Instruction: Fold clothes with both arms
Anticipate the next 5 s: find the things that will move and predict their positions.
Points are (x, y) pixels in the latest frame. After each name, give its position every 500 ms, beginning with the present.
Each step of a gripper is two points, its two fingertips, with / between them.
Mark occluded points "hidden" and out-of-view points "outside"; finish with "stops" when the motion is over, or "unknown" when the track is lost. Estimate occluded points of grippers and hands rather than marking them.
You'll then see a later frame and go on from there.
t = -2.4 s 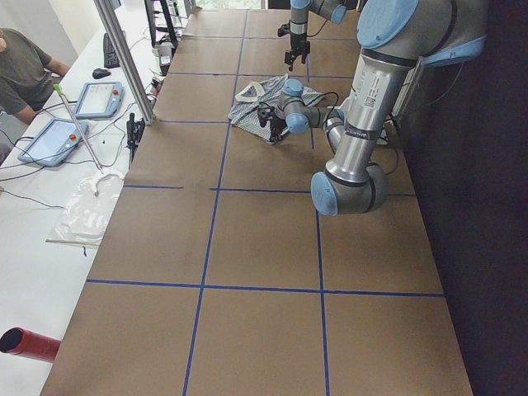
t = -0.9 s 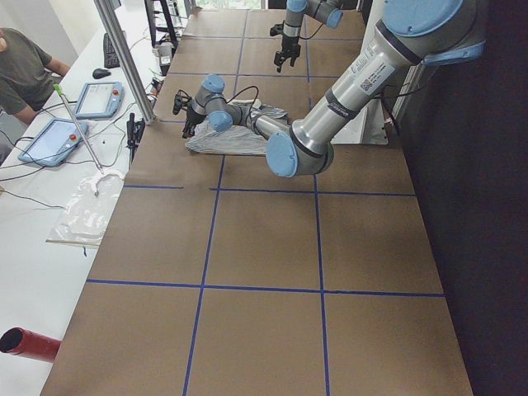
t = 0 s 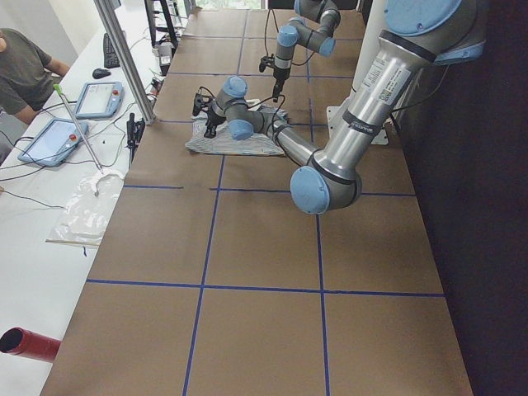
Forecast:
robot's right gripper: (276, 104)/(280, 93) (286, 110)/(284, 102) (289, 114)/(286, 106) (288, 116)/(284, 109) (287, 119)/(283, 113) (285, 120)/(283, 117) (281, 115)/(281, 115) (282, 105)/(282, 105) (287, 106)/(287, 106) (282, 105)/(281, 102) (278, 107)/(278, 100)

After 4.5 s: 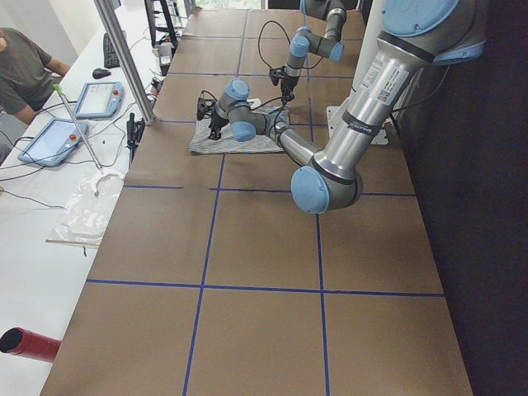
robot's left gripper: (211, 139)/(211, 129) (211, 139)/(211, 128) (211, 138)/(211, 128) (211, 138)/(211, 128) (212, 138)/(212, 128) (213, 138)/(213, 127) (246, 134)/(244, 123) (276, 145)/(271, 135) (283, 151)/(279, 141) (286, 153)/(281, 143) (286, 152)/(283, 145)
robot's right gripper: (282, 105)/(281, 102) (278, 107)/(278, 100) (279, 117)/(283, 111) (279, 116)/(282, 112) (280, 112)/(281, 111) (281, 110)/(281, 110) stops

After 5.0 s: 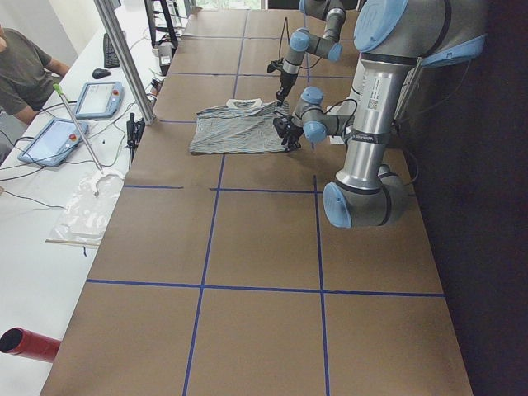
striped shirt: (242, 129) (244, 127) (247, 126) (249, 125) (243, 125) (237, 125) (231, 125) stops
robot's left gripper: (286, 152)/(283, 145) (288, 151)/(286, 147) (291, 143)/(290, 143) (291, 127)/(291, 127) (249, 125)/(249, 125) (223, 134)/(223, 134) (207, 142)/(207, 141) (196, 137)/(196, 127) (221, 127)/(221, 127) (229, 132)/(229, 132) (222, 136)/(222, 136)
robot's right gripper: (280, 108)/(280, 107) (280, 108)/(280, 107) (282, 105)/(282, 105) (287, 93)/(288, 93) (256, 90)/(257, 89) (228, 97)/(229, 97) (213, 104)/(214, 103) (194, 96)/(208, 94) (205, 97)/(219, 95) (224, 111)/(229, 110) (228, 115)/(228, 115)

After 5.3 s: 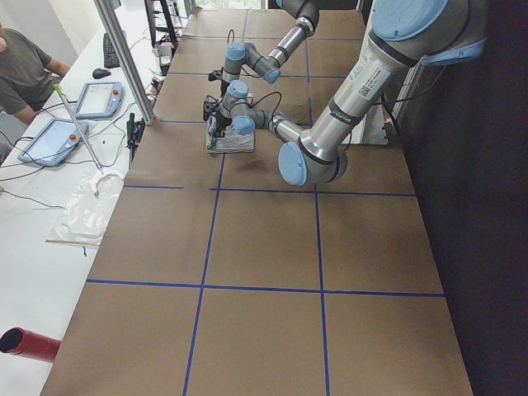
robot's left gripper: (214, 137)/(214, 136) (192, 139)/(192, 139) (179, 144)/(179, 144) (168, 166)/(168, 166) (175, 198)/(176, 196) (185, 226)/(191, 217) (214, 270)/(224, 243) (217, 276)/(227, 249) (211, 275)/(222, 248) (208, 271)/(220, 244) (208, 271)/(221, 245)
robot's right gripper: (223, 116)/(223, 116) (205, 114)/(205, 114) (195, 98)/(195, 98) (205, 63)/(205, 63) (220, 27)/(221, 27) (244, 14)/(244, 13) (253, 16)/(253, 10) (254, 21)/(254, 14) (252, 21)/(252, 14) stops

